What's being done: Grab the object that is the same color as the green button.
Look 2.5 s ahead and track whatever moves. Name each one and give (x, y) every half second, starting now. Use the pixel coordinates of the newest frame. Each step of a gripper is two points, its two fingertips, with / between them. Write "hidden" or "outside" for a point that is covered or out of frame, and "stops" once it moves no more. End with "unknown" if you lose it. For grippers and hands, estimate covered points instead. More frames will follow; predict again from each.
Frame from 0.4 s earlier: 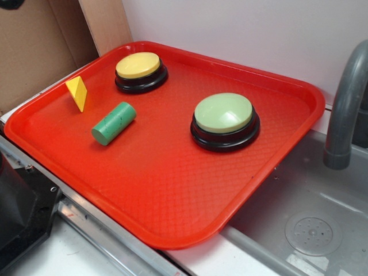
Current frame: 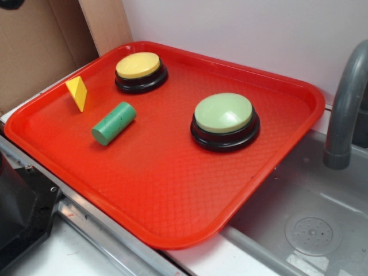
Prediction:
robot's right gripper: outside/(18, 7) (33, 30)/(64, 41) (70, 72)/(101, 84) (92, 101)/(125, 113) (107, 119)/(135, 129) (104, 119)/(128, 127)

